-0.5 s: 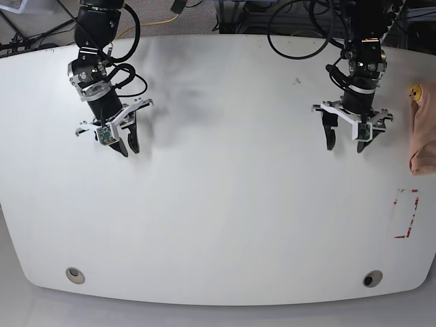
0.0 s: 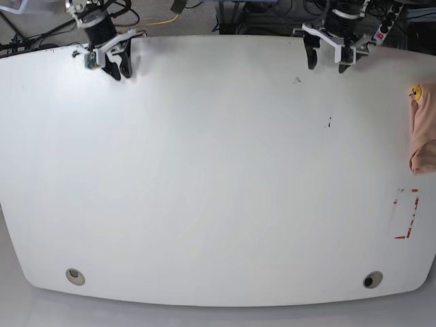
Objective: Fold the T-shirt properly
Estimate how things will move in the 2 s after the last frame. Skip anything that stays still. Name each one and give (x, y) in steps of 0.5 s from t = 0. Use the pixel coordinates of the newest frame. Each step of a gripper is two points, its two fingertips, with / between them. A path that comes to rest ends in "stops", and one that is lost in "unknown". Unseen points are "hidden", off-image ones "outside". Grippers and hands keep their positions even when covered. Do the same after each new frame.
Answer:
robot's left gripper: (341, 66)/(315, 62) (337, 5)/(313, 0) outside outside (321, 7)/(302, 6)
robot's right gripper: (125, 79)/(117, 81) (131, 11)/(123, 12) outside outside (161, 12)/(154, 12)

